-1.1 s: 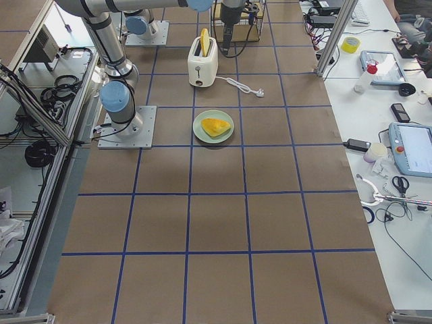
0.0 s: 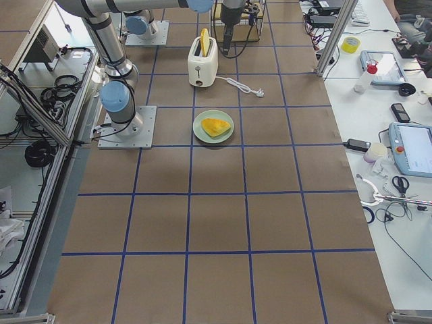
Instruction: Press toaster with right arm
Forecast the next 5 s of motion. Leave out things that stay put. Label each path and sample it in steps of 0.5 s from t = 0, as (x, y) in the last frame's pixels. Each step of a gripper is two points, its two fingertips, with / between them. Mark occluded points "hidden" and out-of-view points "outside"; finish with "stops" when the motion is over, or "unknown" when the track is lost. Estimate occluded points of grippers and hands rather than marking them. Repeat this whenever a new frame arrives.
robot gripper: (226, 55)/(225, 53) (223, 52)/(223, 51) (221, 49)/(220, 48) (218, 46)/(217, 45) (210, 53)/(208, 52) (205, 59)/(202, 59) (202, 64)/(200, 64) (200, 69)/(197, 69) (200, 72)/(197, 71) stops

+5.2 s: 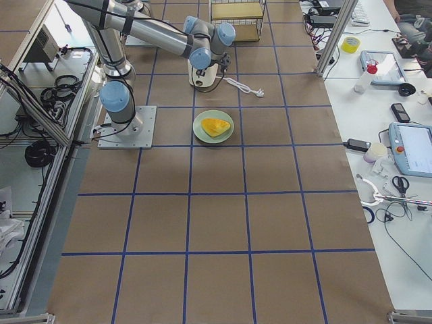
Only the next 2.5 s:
robot gripper: (200, 75)/(198, 74) (210, 70)/(208, 69) (220, 65)/(219, 64) (225, 59)/(224, 58) (224, 55)/(224, 53) (223, 54)/(222, 53)

